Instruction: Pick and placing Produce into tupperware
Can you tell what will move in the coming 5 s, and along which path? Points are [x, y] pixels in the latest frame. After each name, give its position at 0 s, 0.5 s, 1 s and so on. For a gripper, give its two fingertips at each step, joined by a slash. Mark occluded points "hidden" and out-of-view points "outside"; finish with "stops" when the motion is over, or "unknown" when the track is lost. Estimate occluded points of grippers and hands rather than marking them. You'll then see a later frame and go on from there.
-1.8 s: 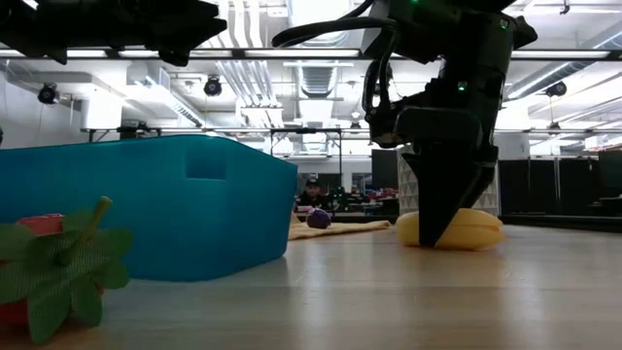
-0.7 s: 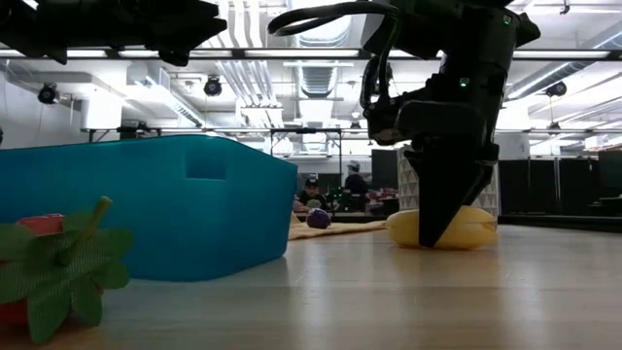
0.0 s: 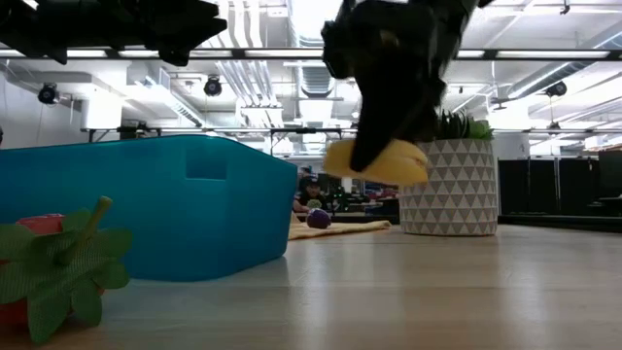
yellow toy banana bunch: [376, 161] [336, 115] [286, 67] [260, 33] [236, 47] [220, 81] [208, 126] [205, 158] [207, 160] [208, 161] hidden
robot's right gripper: [343, 166]/[350, 173] [307, 118]/[314, 130] [257, 64]/[265, 82] [234, 29]/[242, 50] [207, 49]/[218, 69] [189, 71]/[201, 90] [184, 139]/[197, 153] [186, 155]/[199, 168] [188, 158]/[201, 170] stops

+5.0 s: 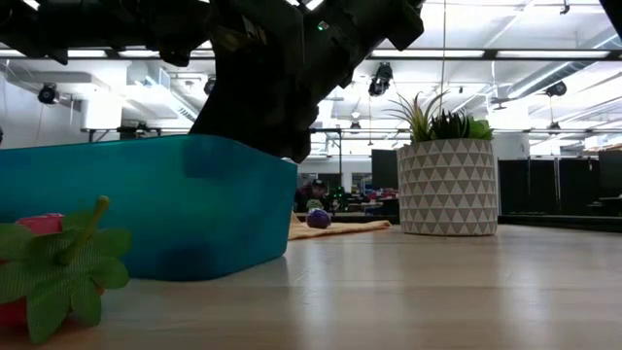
robot's right gripper: [187, 157]/[203, 171] [167, 111]/[183, 131] outside outside outside outside outside outside outside outside [306, 15]/[334, 27]

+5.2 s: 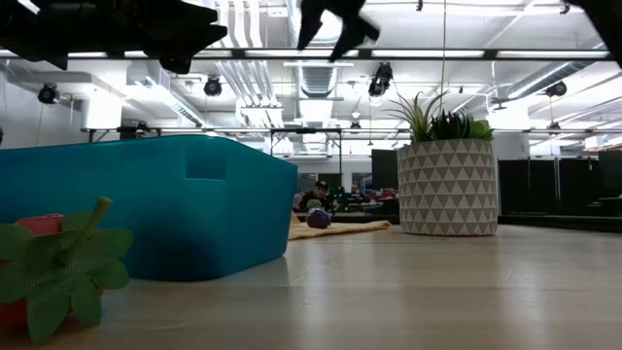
robot's right gripper: [294, 60]/[321, 70] [285, 124]/[313, 134] [297, 172]/[325, 175] [301, 199]/[330, 199] [293, 207]/[323, 209] [296, 220]/[326, 220] [299, 225]/[327, 224] [300, 223]/[322, 223] [303, 223]/[320, 223] [303, 223]/[320, 223] [301, 218]/[318, 218]

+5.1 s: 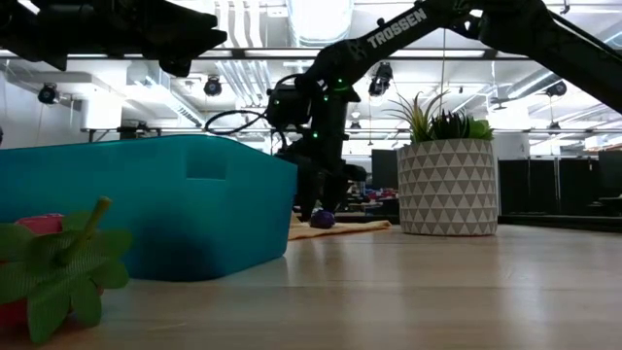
purple toy produce: [323, 219] [323, 219] [323, 219] [324, 219] [324, 219] [323, 214] [321, 206] [313, 176] [302, 133] hidden hidden
robot's left gripper: [222, 36]/[214, 25] [222, 36]/[214, 25] [222, 36]/[214, 25] [222, 36]/[214, 25] [222, 36]/[214, 25] [222, 36]/[214, 25] [222, 36]/[214, 25] [222, 36]/[214, 25] [219, 29]/[210, 17] [213, 27]/[204, 14] [212, 26]/[203, 13]
robot's right gripper: [300, 215]/[316, 216] [300, 214]/[316, 215] [302, 218]/[317, 218] [307, 221]/[317, 220] [307, 221]/[317, 220] [309, 220]/[318, 219] [307, 212]/[315, 212] [300, 177]/[308, 179] [286, 136]/[294, 139] [283, 72]/[291, 78] [271, 6]/[279, 15]

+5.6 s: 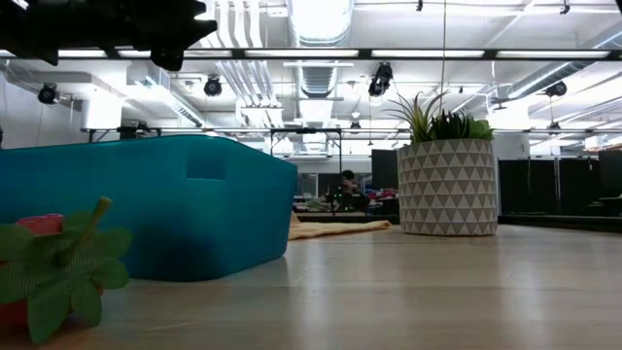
purple toy produce: hidden hidden hidden hidden hidden hidden hidden [228, 76] [236, 111] [244, 146] [250, 162]
robot's right gripper: outside outside outside outside outside outside [234, 9]/[239, 26] [192, 80]/[204, 93] [219, 112]/[232, 124] [222, 148]/[239, 162] [224, 158]/[241, 171]

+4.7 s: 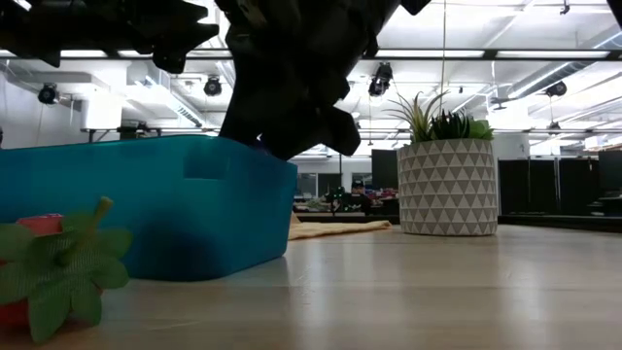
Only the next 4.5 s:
blue plastic tub: [148, 206] [148, 206] [179, 206] stops
robot's right gripper: [223, 156]/[239, 169] [224, 158]/[242, 172] [225, 177]/[244, 190] [226, 175]/[244, 188] [220, 166]/[248, 187] [226, 75]/[246, 87] outside outside outside outside

